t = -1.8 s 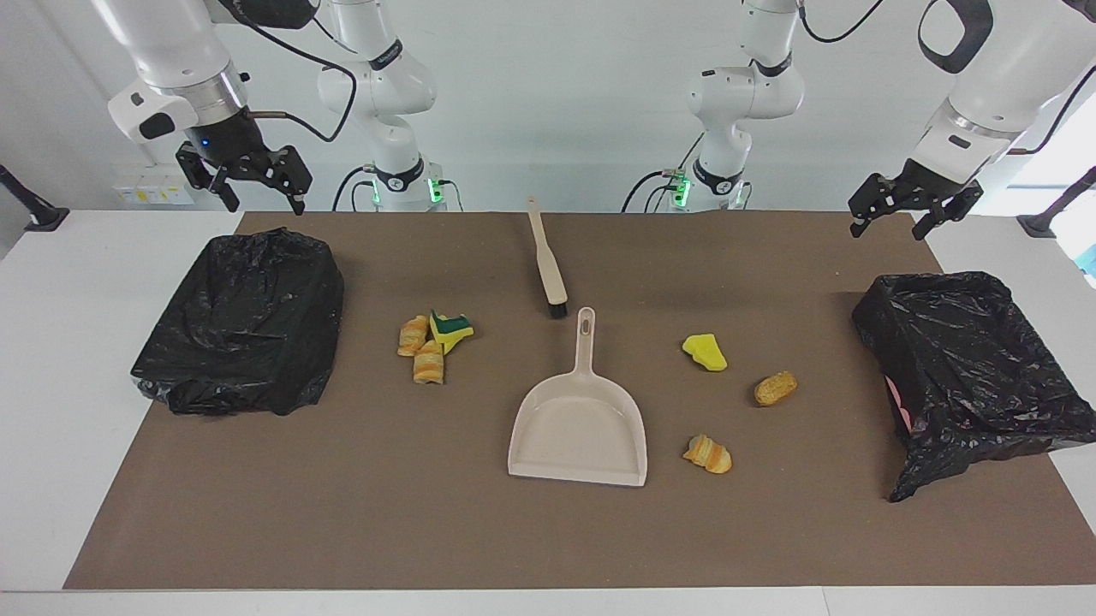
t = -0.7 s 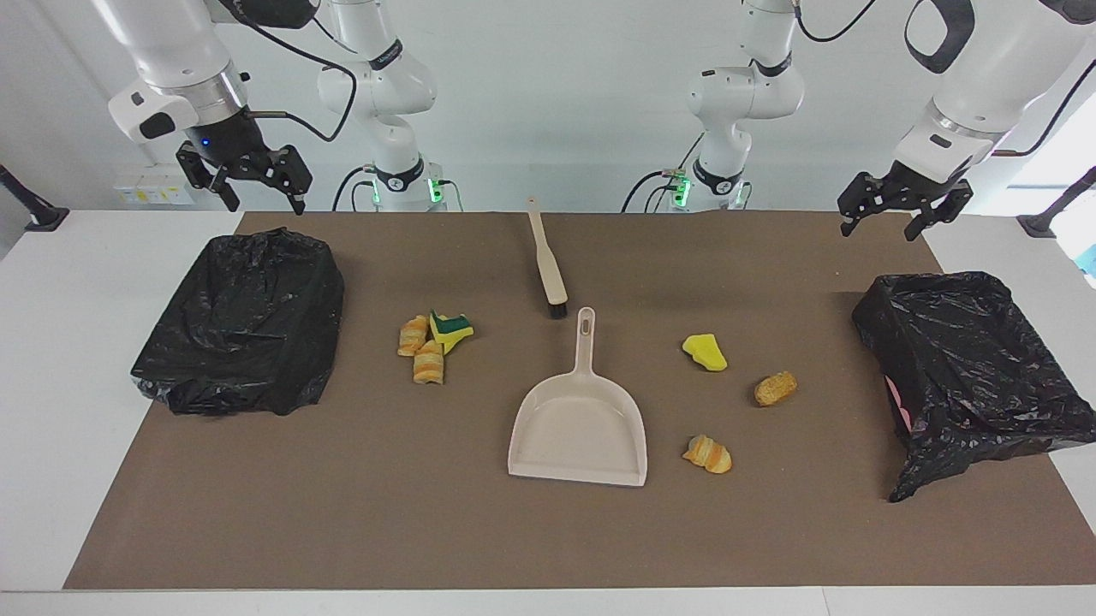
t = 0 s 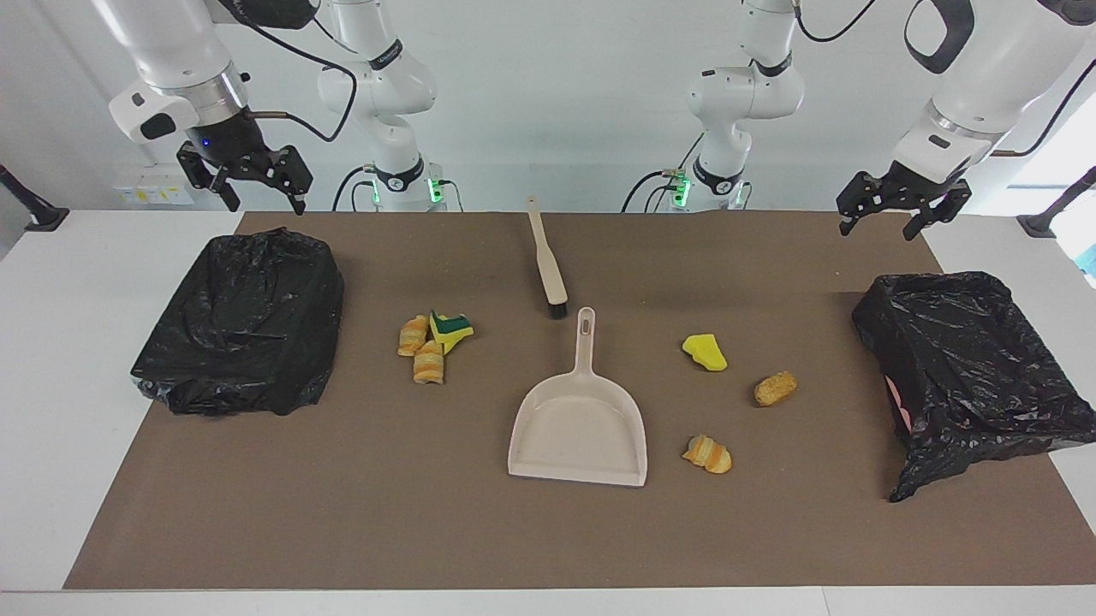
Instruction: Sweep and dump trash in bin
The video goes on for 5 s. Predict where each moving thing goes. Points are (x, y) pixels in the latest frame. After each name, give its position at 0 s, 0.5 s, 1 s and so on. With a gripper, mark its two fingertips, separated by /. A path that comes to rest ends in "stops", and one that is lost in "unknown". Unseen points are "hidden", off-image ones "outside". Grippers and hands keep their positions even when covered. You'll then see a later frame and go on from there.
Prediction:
beige hand brush: (550, 269) (550, 269) (550, 269) (550, 269) (550, 269) (550, 269) (550, 269) (550, 269) (559, 269) (575, 269) (619, 287)
robot's left gripper: (847, 231)/(907, 235) (844, 231)/(903, 236) (776, 250)/(833, 253) (676, 257)/(727, 257) (592, 244)/(639, 243) (540, 237)/(582, 238) (508, 226)/(547, 228) (509, 233)/(545, 234) (522, 233)/(542, 233) (551, 236)/(562, 235) (598, 250)/(609, 247)

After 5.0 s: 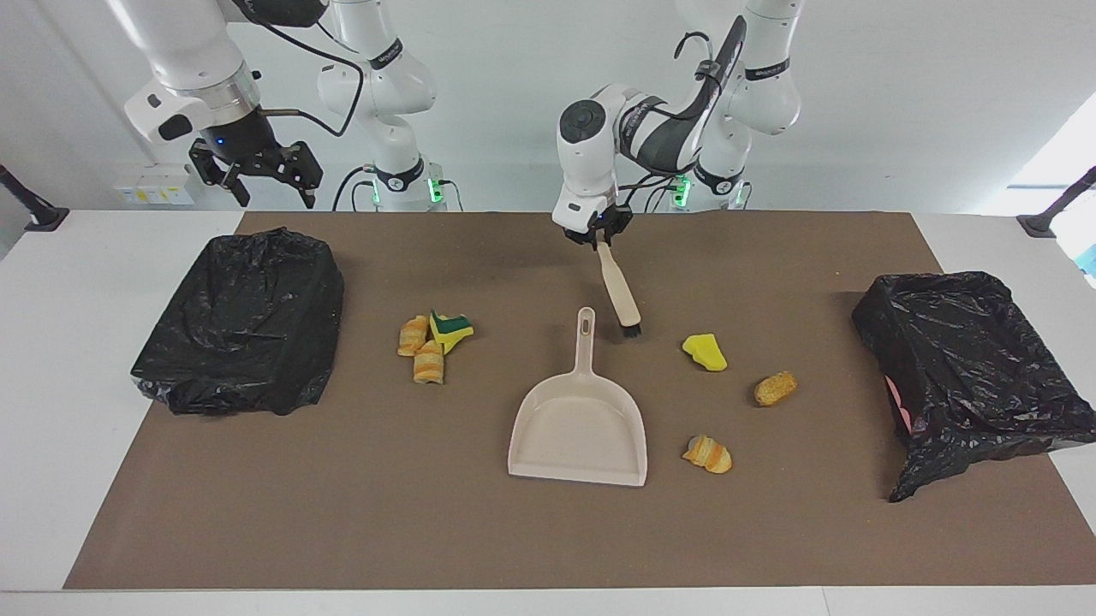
beige hand brush: (615, 284) (680, 331) (745, 394) (737, 413) (711, 376) (736, 352) (789, 352) (820, 364) (774, 357) (737, 348) (709, 344)
beige dustpan: (579, 419) (579, 419) (579, 419) (579, 419) (579, 419) (579, 419) (571, 418) (565, 411) (542, 373) (549, 346) (559, 326)
yellow and green sponge piece: (704, 351) (704, 351) (704, 351) (704, 351) (700, 341) (699, 337) (699, 337) (699, 337) (698, 337) (684, 329) (673, 323)
brown bread roll: (774, 388) (774, 388) (774, 388) (774, 388) (774, 388) (774, 388) (774, 388) (774, 388) (751, 386) (713, 377) (684, 370)
striped croissant: (707, 453) (707, 453) (707, 453) (706, 453) (688, 415) (680, 391) (678, 383) (678, 383) (677, 383) (663, 383) (651, 383)
robot's left gripper: (593, 248)/(605, 245) (652, 289)/(665, 285) (721, 345)/(735, 342) (726, 366)/(741, 367) (711, 321)/(725, 324) (720, 290)/(734, 293) (788, 295)/(803, 296) (809, 319)/(823, 319) (756, 311)/(769, 312) (697, 297)/(710, 297) (702, 300)/(714, 299)
robot's right gripper: (249, 202)/(309, 205) (289, 214)/(348, 218) (389, 253)/(443, 259) (495, 316)/(545, 326) (553, 342)/(600, 350) (555, 343)/(601, 350) (564, 348)/(589, 351) (561, 342)/(578, 341) (488, 312)/(503, 302) (482, 300)/(488, 287) (497, 301)/(503, 287)

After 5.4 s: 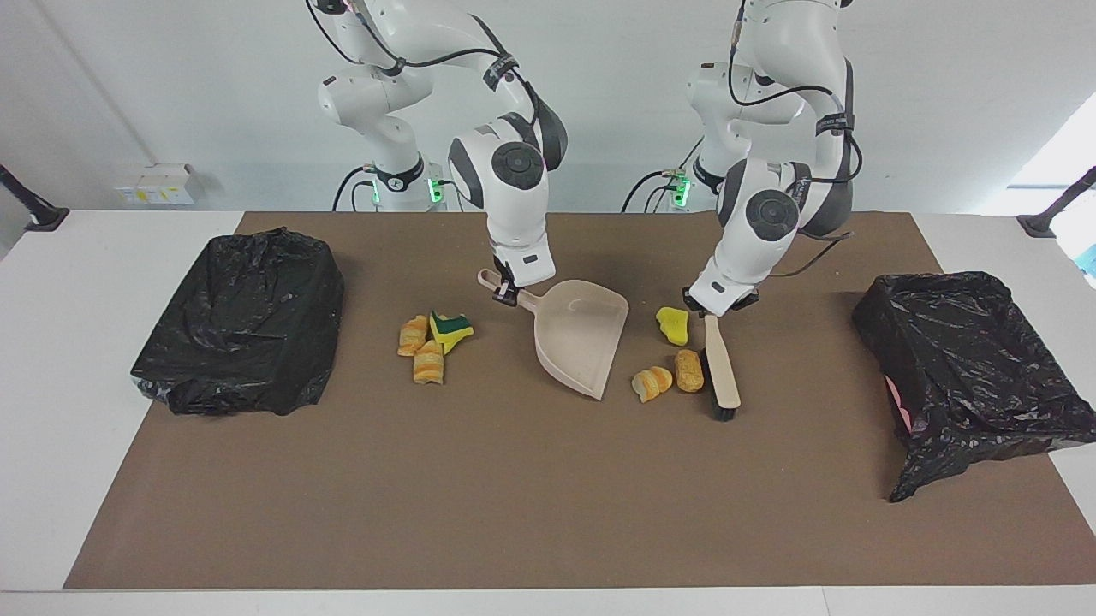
beige hand brush: (718, 358) (650, 338) (618, 318) (670, 319) (700, 314) (663, 300) (644, 299) (675, 314) (674, 314) (644, 296) (612, 278)
beige dustpan: (574, 330) (577, 332) (577, 332) (577, 332) (577, 332) (577, 332) (577, 332) (575, 333) (535, 326) (412, 302) (269, 273)
yellow and green sponge piece: (673, 323) (657, 313) (650, 320) (649, 322) (649, 322) (625, 321) (599, 320) (598, 321) (561, 316) (444, 293) (307, 263)
brown bread roll: (688, 370) (626, 350) (573, 312) (567, 308) (567, 308) (567, 308) (567, 308) (565, 309) (528, 300) (413, 275) (277, 247)
striped croissant: (651, 383) (620, 380) (567, 343) (562, 339) (562, 339) (562, 339) (562, 339) (558, 340) (516, 332) (396, 307) (257, 278)
robot's left gripper: (701, 315)/(714, 315) (655, 297)/(667, 301) (619, 271)/(630, 275) (637, 283)/(649, 280) (681, 278)/(692, 273) (653, 261)/(665, 261) (624, 255)/(636, 256) (671, 277)/(683, 277) (667, 277)/(679, 276) (614, 257)/(626, 256) (598, 241)/(609, 240)
robot's right gripper: (512, 304)/(518, 291) (516, 305)/(523, 293) (516, 305)/(523, 293) (516, 305)/(523, 293) (516, 305)/(523, 293) (516, 305)/(523, 293) (516, 305)/(523, 293) (516, 305)/(523, 293) (480, 292)/(489, 280) (341, 254)/(355, 242) (190, 228)/(205, 216)

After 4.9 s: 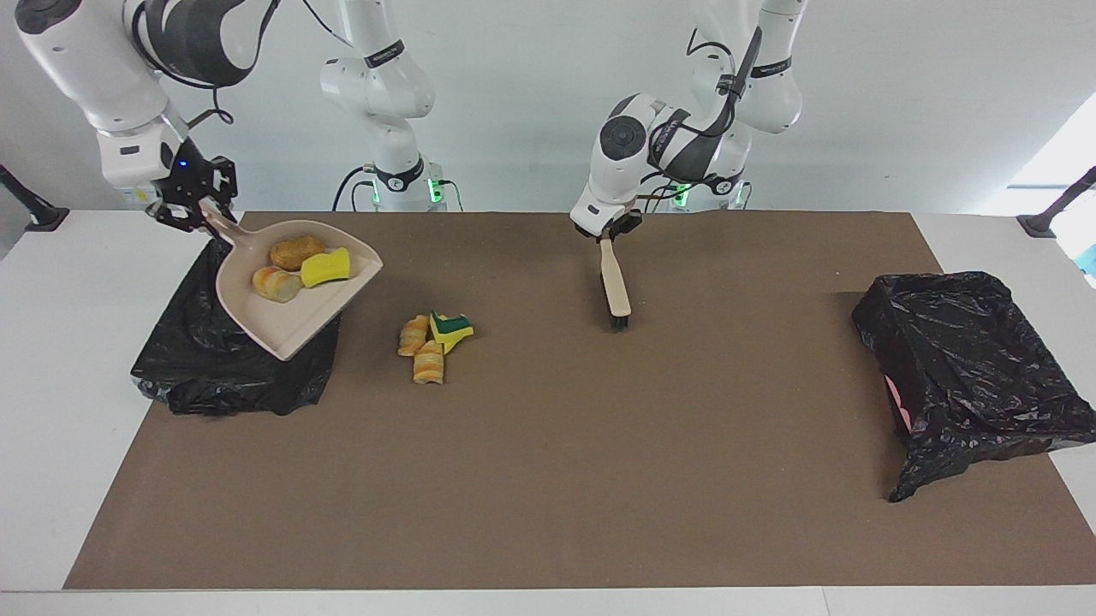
beige dustpan: (288, 277) (202, 258) (190, 270) (191, 267) (200, 250) (223, 231) (349, 285) (450, 340) (549, 405) (600, 430) (611, 436)
yellow and green sponge piece: (325, 267) (240, 247) (259, 270) (290, 278) (296, 282) (296, 282) hidden (296, 282) stops
brown bread roll: (296, 252) (207, 229) (234, 255) (266, 267) stops
striped croissant: (276, 282) (189, 260) (207, 283) (263, 293) (277, 294) (277, 294) hidden (277, 294) stops
robot's left gripper: (597, 241)/(608, 240) (593, 246)/(628, 243) (644, 290)/(687, 287) (726, 319)/(772, 319) (811, 297)/(862, 297) (865, 273)/(917, 271) (857, 259)/(913, 257) (858, 254)/(914, 252) (847, 255)/(903, 254) stops
robot's right gripper: (221, 236)/(236, 224) (118, 212)/(133, 200) (103, 230)/(114, 217) (103, 236)/(110, 221) (78, 202)/(87, 186) (136, 172)/(153, 160) (296, 209)/(316, 203) (418, 261)/(438, 258) (533, 336)/(551, 333) (583, 358)/(600, 356) (586, 367)/(602, 365)

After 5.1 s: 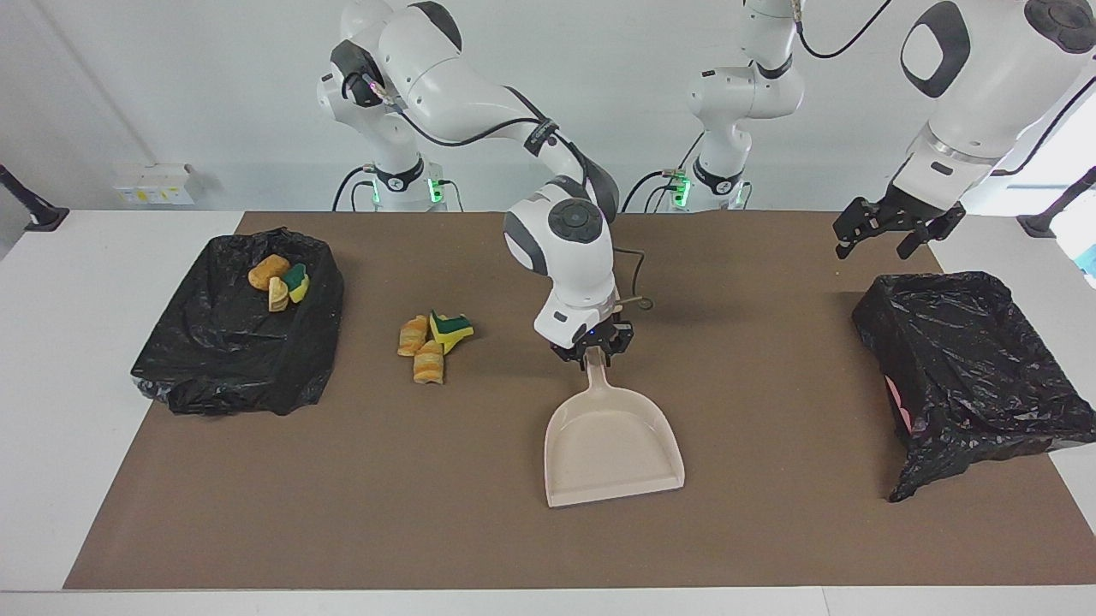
beige hand brush: hidden (603, 275) (603, 275) (603, 275) (603, 275) hidden hidden hidden (562, 261) (479, 269) (368, 305)
beige dustpan: (611, 436) (611, 436) (611, 436) (611, 436) (611, 436) (611, 436) (611, 436) (611, 436) (643, 451) (679, 460) (680, 443)
robot's left gripper: (844, 255)/(901, 254) (843, 254)/(900, 254) (805, 261)/(862, 264) (719, 293)/(774, 299) (624, 322)/(675, 325) (585, 350)/(634, 351) (572, 360)/(619, 360) (581, 364)/(607, 362) (604, 373)/(621, 373) (676, 386)/(693, 387) (710, 366)/(726, 375)
robot's right gripper: (584, 367)/(606, 364) (557, 330)/(608, 323) (534, 264)/(584, 256) (554, 223)/(597, 211) (566, 231)/(605, 219) (574, 245)/(611, 234) (585, 243)/(598, 240) (582, 241)/(592, 238) (552, 225)/(563, 223) (487, 211)/(500, 212) (364, 261)/(378, 262)

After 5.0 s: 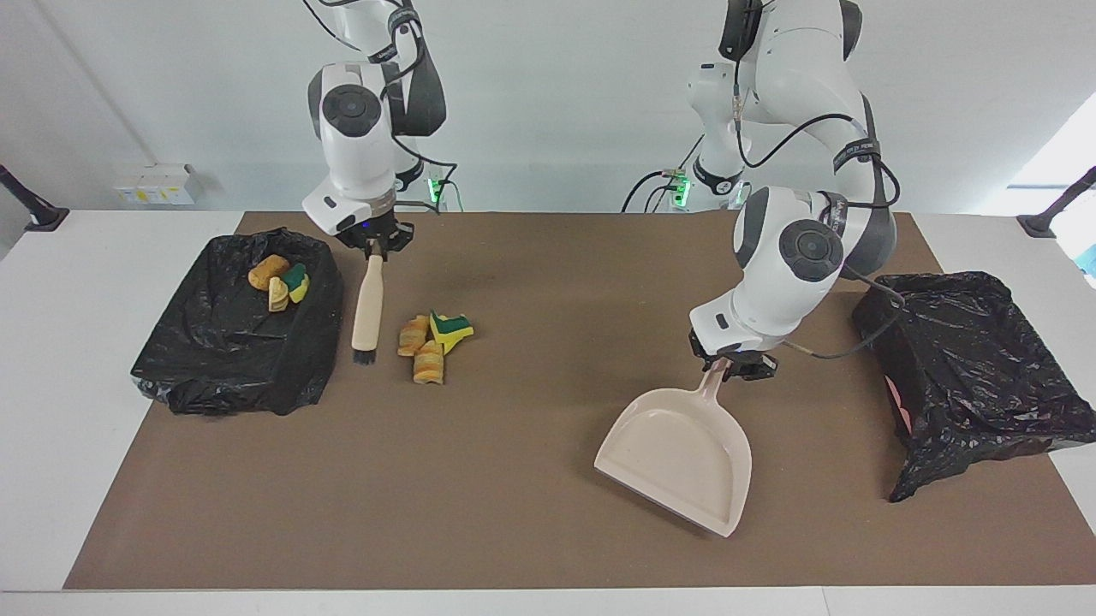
beige hand brush: (368, 303) (367, 337) (422, 334) (471, 336) (516, 327) (521, 306) (485, 283) (528, 251) (548, 252) (546, 258) (551, 263)
beige dustpan: (682, 447) (661, 397) (618, 359) (589, 342) (583, 331) (593, 335) (624, 349) (701, 347) (805, 334) (906, 321) (995, 314)
yellow and green sponge piece: (450, 329) (450, 329) (461, 327) (508, 329) (559, 330) (605, 323) (647, 339) (729, 335) (837, 324) (941, 310) (1033, 297)
striped croissant: (413, 335) (413, 335) (436, 335) (485, 337) (537, 332) (584, 326) (620, 341) (696, 336) (798, 323) (899, 311) (987, 302)
striped croissant: (428, 363) (428, 363) (444, 361) (494, 363) (541, 364) (580, 359) (616, 378) (693, 377) (797, 366) (900, 352) (993, 341)
robot's left gripper: (708, 369)/(724, 376) (717, 343)/(728, 356) (680, 318)/(688, 331) (652, 308)/(657, 321) (648, 302)/(652, 314) (648, 309)/(652, 321) (690, 329)/(694, 342) (778, 328)/(784, 342) (890, 316)/(897, 331) (1017, 291)/(1026, 305) outside
robot's right gripper: (371, 257)/(384, 258) (362, 292)/(375, 292) (414, 290)/(426, 290) (467, 296)/(479, 295) (522, 288)/(534, 287) (518, 262)/(531, 260) (476, 241)/(489, 240) (529, 205)/(542, 205) (541, 216)/(552, 215) (542, 222)/(553, 221) (544, 226)/(555, 225)

